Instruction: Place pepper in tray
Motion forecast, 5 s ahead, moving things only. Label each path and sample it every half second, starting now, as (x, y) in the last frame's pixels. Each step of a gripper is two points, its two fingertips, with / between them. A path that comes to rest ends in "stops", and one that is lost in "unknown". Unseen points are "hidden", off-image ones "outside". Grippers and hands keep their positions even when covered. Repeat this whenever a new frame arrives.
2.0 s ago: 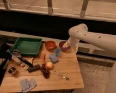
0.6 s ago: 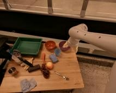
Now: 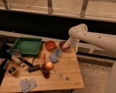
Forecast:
robot's right gripper: (65, 47)/(77, 52) (65, 47)/(77, 52) (55, 48)/(67, 50) (43, 49)/(55, 50) (43, 49)/(55, 50) (41, 51)/(53, 50) (39, 52)/(50, 51) (39, 52)/(50, 51) (36, 55)/(47, 52) (36, 56)/(47, 53) (37, 57)/(47, 54)

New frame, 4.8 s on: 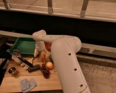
red-orange chili pepper: (44, 58) (44, 58) (44, 58) (43, 58) (43, 57) (42, 53) (40, 48) (39, 46) (38, 45) (34, 43) (29, 44)
robot's right gripper: (36, 56)/(47, 53) (38, 58)/(48, 55) (39, 59)/(47, 57) (42, 58)/(44, 58) (43, 56)/(44, 56) (45, 52)/(46, 51) (43, 46)/(43, 46) (38, 43)/(39, 43) (38, 43)/(39, 43) (35, 40)/(35, 40) (27, 41)/(32, 41)

